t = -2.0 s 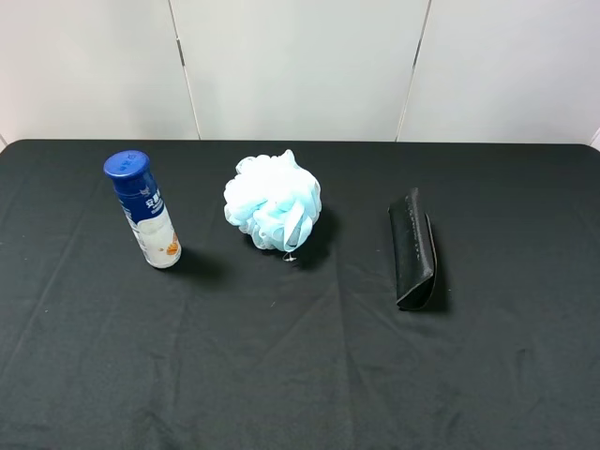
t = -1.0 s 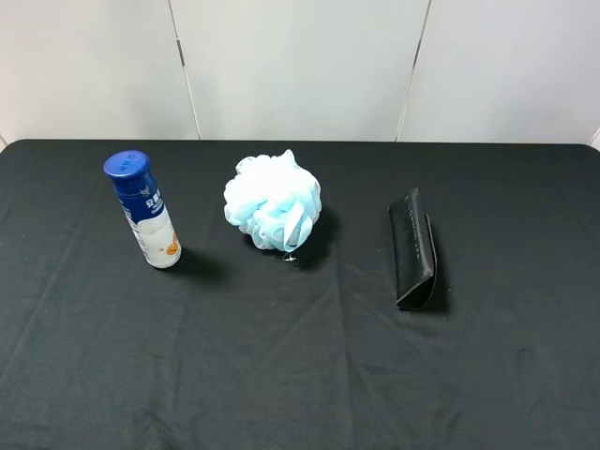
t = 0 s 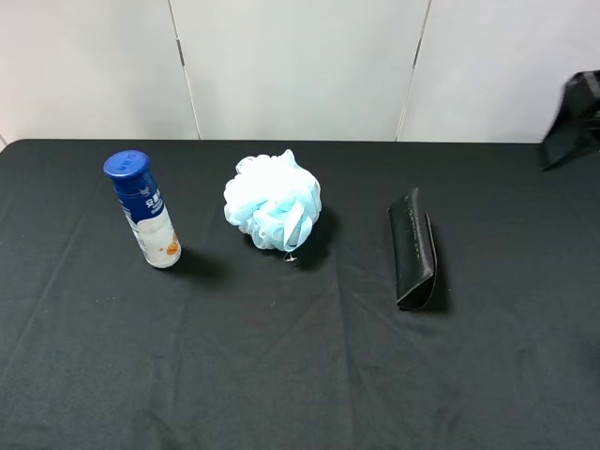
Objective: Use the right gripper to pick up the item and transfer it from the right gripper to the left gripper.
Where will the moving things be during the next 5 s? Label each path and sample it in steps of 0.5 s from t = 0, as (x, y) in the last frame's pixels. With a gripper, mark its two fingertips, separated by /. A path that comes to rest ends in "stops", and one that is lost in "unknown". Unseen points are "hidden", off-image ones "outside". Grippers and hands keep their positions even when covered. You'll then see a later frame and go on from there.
black leather glasses case: (412, 251) (412, 251) (412, 251) (412, 251) (412, 251) (412, 251) (412, 251) (412, 251) (412, 251) (393, 245) (386, 223)
right gripper: (543, 161)/(598, 159) (478, 199)/(562, 184) (432, 227)/(515, 210) (409, 249)/(486, 233) (391, 269)/(463, 256) (381, 285)/(448, 274) (383, 294)/(446, 282) (383, 300)/(444, 287) (383, 303)/(439, 291) (399, 296)/(417, 291) (397, 273)/(414, 267)

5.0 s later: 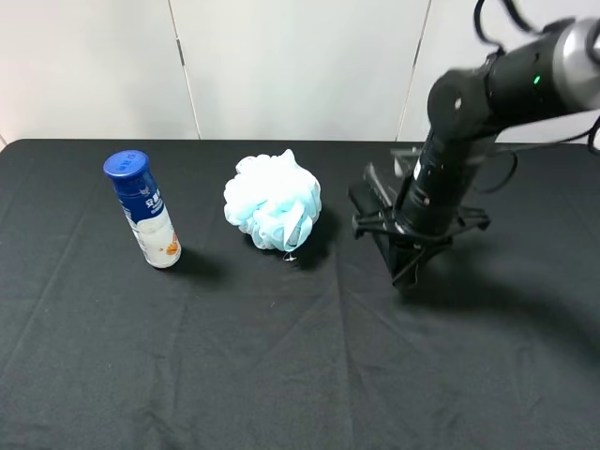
black leather glasses case: (386, 223) (387, 171) (381, 132) (377, 125) (374, 129) (373, 129) (369, 121) (369, 122) (371, 105) (371, 118) (353, 110)
left gripper: outside outside outside outside outside outside outside (97, 143)/(30, 66) (169, 91)/(127, 58) (209, 101)/(174, 67) (233, 96)/(200, 66)
right gripper: (397, 273)/(414, 267) (408, 226)/(424, 220) (412, 186)/(429, 179) (414, 178)/(429, 168) (416, 178)/(429, 166) (416, 178)/(428, 165) (412, 172)/(424, 157) (414, 172)/(426, 157) (423, 157)/(429, 143) (423, 172)/(428, 155) (408, 170)/(412, 151)

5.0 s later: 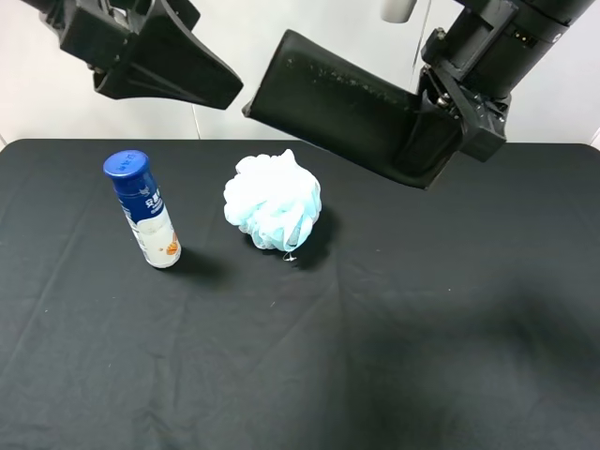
black leather glasses case: (352, 110) (335, 100) (326, 93) (316, 86) (313, 84) (313, 85) (312, 90) (313, 92) stops
left gripper: (234, 96)/(202, 66) (271, 122)/(235, 88) (275, 115)/(240, 85) (279, 108)/(246, 83) (273, 88)/(257, 80) (270, 81)/(259, 79) (263, 81)/(255, 78) (264, 78)/(256, 75) (268, 75)/(260, 72) (271, 73)/(263, 71) (276, 72)/(266, 69)
right gripper: (407, 170)/(411, 151) (390, 170)/(394, 150) (380, 168)/(386, 148) (370, 166)/(377, 147) (368, 166)/(375, 146) (368, 166)/(375, 146) (358, 167)/(369, 144) (353, 171)/(367, 138) (351, 175)/(367, 130) (394, 119)/(399, 104) (474, 139)/(484, 130)

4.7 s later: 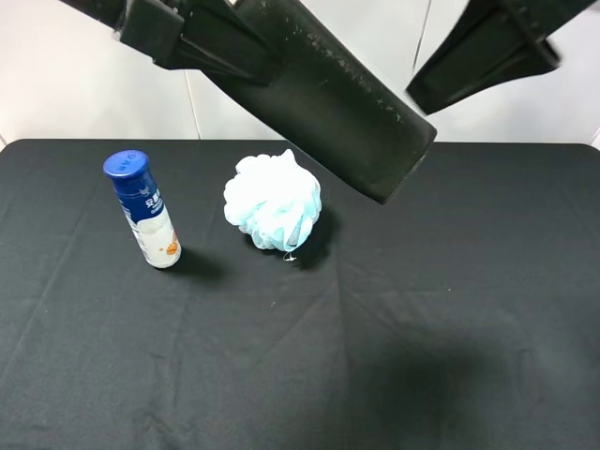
black leather glasses case: (317, 92) (317, 91) (318, 91) (320, 90) (322, 88) (322, 89) (322, 87) (267, 41) (191, 0) (100, 2) (86, 65)
right gripper: (417, 101)/(430, 95) (518, 169)/(527, 158) (594, 221)/(598, 205) outside outside outside outside outside outside outside outside

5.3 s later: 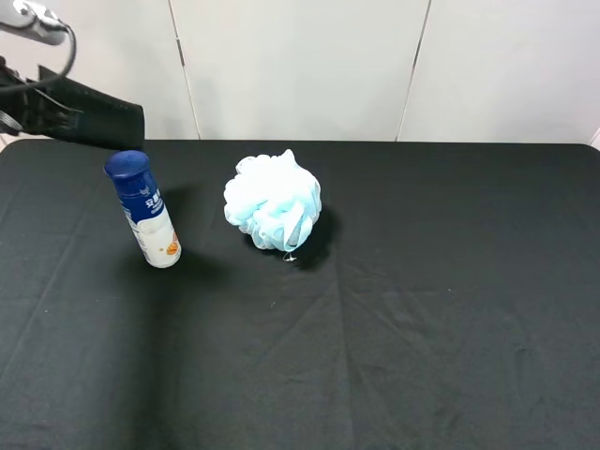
black leather glasses case: (89, 110) (99, 124) (98, 123) (95, 179) (82, 202) stops
left gripper: (80, 121)/(81, 106) (98, 135)/(98, 120) (98, 134)/(98, 119) (87, 145)/(100, 129) (88, 148)/(106, 131) (78, 135)/(101, 119) (73, 91)/(75, 82) outside outside outside outside

